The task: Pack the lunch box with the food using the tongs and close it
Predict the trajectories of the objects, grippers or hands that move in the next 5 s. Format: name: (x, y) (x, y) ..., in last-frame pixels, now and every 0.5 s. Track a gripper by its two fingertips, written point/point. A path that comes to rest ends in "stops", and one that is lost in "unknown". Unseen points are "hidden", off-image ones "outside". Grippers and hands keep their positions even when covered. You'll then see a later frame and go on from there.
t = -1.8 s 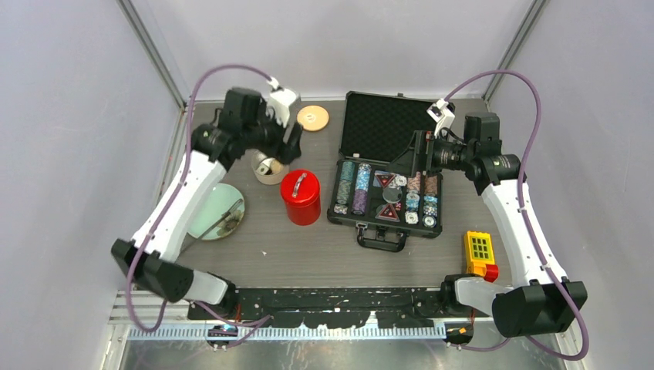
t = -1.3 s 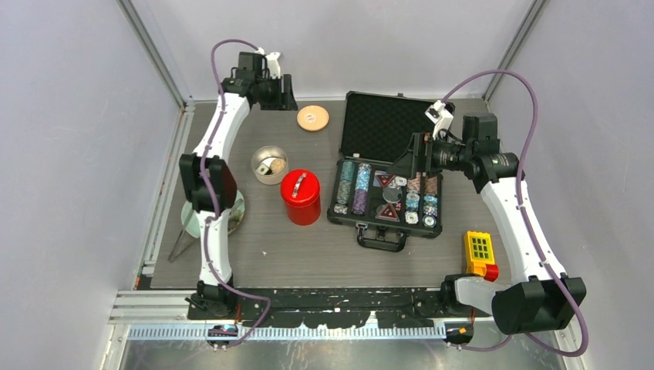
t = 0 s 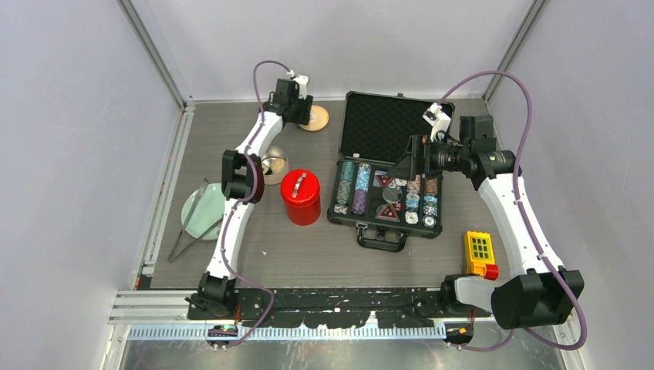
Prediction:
round tan lid: (314, 119) (304, 124) (293, 130) (286, 135) (288, 135) (292, 134) (294, 128) (283, 117) (270, 131) (269, 149) (269, 156)
robot's left gripper: (296, 116)/(309, 119) (286, 123)/(294, 125) (267, 137)/(274, 139) (263, 136)/(272, 135) (270, 138)/(279, 135) (280, 137)/(283, 135) (280, 132)/(280, 132) (268, 116)/(269, 115) (249, 133)/(250, 132) (251, 151)/(252, 150) (251, 157)/(252, 156)

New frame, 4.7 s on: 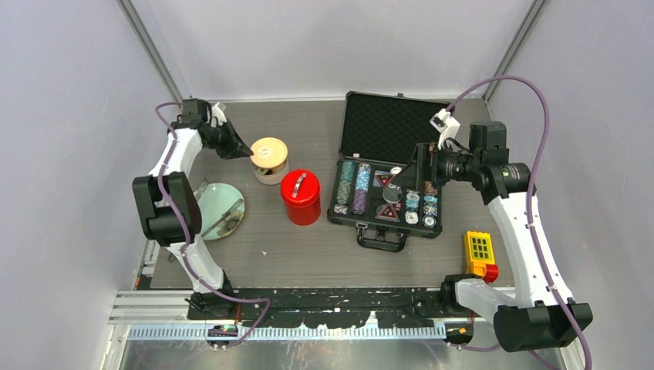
robot's left gripper: (251, 153)/(251, 153) (253, 162)/(254, 162) (254, 160)/(255, 160) (254, 158)/(255, 158) (250, 158)/(255, 156) (236, 147)/(250, 144) (251, 146)/(269, 151) (256, 162)/(271, 168) (260, 157)/(274, 162) (261, 153)/(275, 159) (258, 150)/(269, 154)

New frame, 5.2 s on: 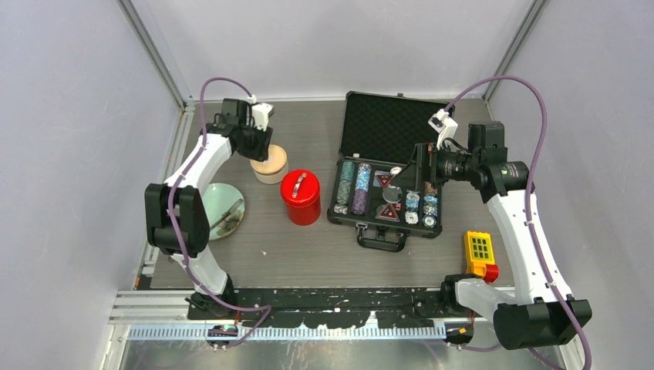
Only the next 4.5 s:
round tan lid: (269, 159) (269, 159) (269, 159) (269, 159) (272, 158) (274, 169) (269, 184) (264, 199) stops
round lunch box with food: (270, 165) (270, 165) (270, 165) (270, 165) (272, 163) (274, 174) (270, 189) (265, 204) stops
robot's left gripper: (258, 154)/(268, 157) (261, 160)/(269, 163) (260, 156)/(271, 161) (258, 142)/(276, 149) (270, 144)/(286, 148) (264, 162)/(277, 165) (258, 175)/(269, 180) (252, 190)/(266, 197) (224, 150)/(248, 157) (177, 138)/(204, 136)
robot's right gripper: (392, 181)/(410, 176) (392, 181)/(410, 176) (392, 181)/(410, 176) (392, 181)/(410, 176) (392, 183)/(411, 177) (393, 184)/(411, 178) (393, 184)/(411, 178) (393, 184)/(411, 178) (402, 176)/(425, 170) (456, 137)/(483, 141)

